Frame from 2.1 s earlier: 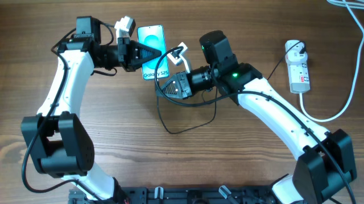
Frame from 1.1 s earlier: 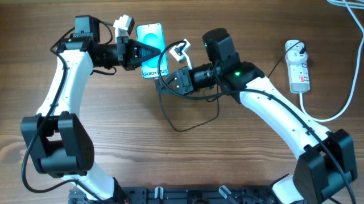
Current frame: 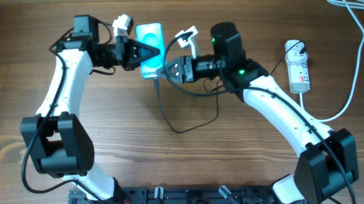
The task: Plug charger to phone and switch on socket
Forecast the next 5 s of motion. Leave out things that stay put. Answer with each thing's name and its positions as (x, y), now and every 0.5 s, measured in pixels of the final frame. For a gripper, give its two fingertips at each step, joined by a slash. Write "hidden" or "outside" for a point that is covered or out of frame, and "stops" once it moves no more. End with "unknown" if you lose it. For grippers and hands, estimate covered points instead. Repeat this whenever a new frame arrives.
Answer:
blue-screen smartphone: (152, 50) (154, 50) (154, 51) (150, 48) (150, 49) (155, 51) (163, 53) (169, 58) (174, 65) (178, 72) (180, 82)
black charger cable: (217, 95) (217, 97) (217, 97) (216, 96) (216, 95) (217, 95) (219, 96) (222, 97) (226, 99) (229, 100) (231, 103)
robot's left gripper: (158, 51)/(158, 51) (161, 52)/(161, 52) (160, 52)/(160, 52) (157, 49)/(157, 49) (156, 48)/(156, 48) (161, 52)/(161, 52) (171, 55)/(171, 55) (172, 55)/(171, 53) (141, 54)/(147, 45) (122, 66)/(140, 58) (119, 67)/(138, 59)
robot's right gripper: (158, 72)/(163, 71) (154, 94)/(160, 92) (154, 90)/(155, 90) (151, 86)/(151, 86) (150, 85)/(151, 84) (163, 64)/(170, 63) (164, 70)/(167, 70) (166, 70)/(166, 70) (173, 77)/(174, 77) (181, 85)/(182, 85) (183, 92)/(184, 93)

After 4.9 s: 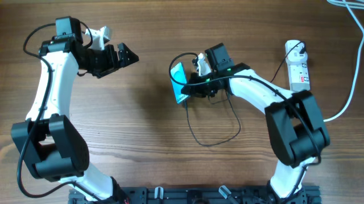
blue-screen smartphone: (180, 83) (180, 81) (171, 85) stops
robot's right gripper: (183, 92)/(183, 92) (182, 91)/(183, 91) (173, 96)/(174, 96) (174, 95)/(178, 95) (175, 95)/(183, 95) (177, 98)/(189, 98) (179, 79)/(204, 80) (185, 68)/(211, 71) (255, 42)/(285, 52) (326, 48)/(353, 69) (328, 66)/(351, 85)

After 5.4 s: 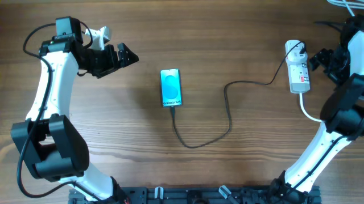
robot's right gripper: (313, 71)/(334, 89) (306, 65)/(325, 83) (305, 67)/(325, 85) (306, 65)/(325, 83) (304, 66)/(324, 83) (303, 67)/(323, 84) (303, 67)/(323, 84) (302, 68)/(322, 85) (306, 69)/(326, 87) (306, 66)/(324, 84) (298, 69)/(314, 88)

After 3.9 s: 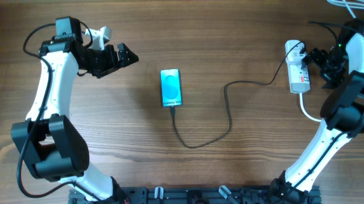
robot's right gripper: (303, 69)/(322, 87) (307, 65)/(326, 84) (301, 67)/(317, 87) (302, 75)/(323, 92) (316, 59)/(340, 71) (332, 30)/(357, 42) (332, 30)/(357, 42) (332, 30)/(357, 42) (362, 27)/outside outside outside

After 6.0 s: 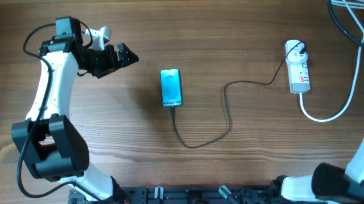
robot's right gripper: outside (352, 15)/outside (353, 23)/outside (340, 38)/outside (314, 58)/(353, 67) (274, 77)/(309, 79) (261, 47)/(297, 37) (251, 88)/(282, 78) (245, 110)/(273, 102) (249, 110)/(279, 101) (248, 111)/(278, 101)

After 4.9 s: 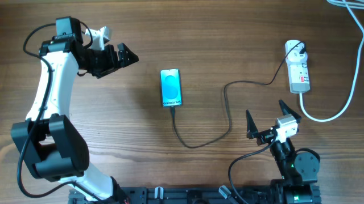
robot's left gripper: (119, 67)/(138, 59) (119, 67)/(138, 59) (119, 67)/(138, 59) (119, 67)/(138, 59) (119, 67)/(138, 59) (102, 57)/(127, 52) (127, 22)/(157, 31) (132, 56)/(158, 64) (125, 68)/(151, 73) (123, 80)/(149, 85) (112, 107)/(137, 107)

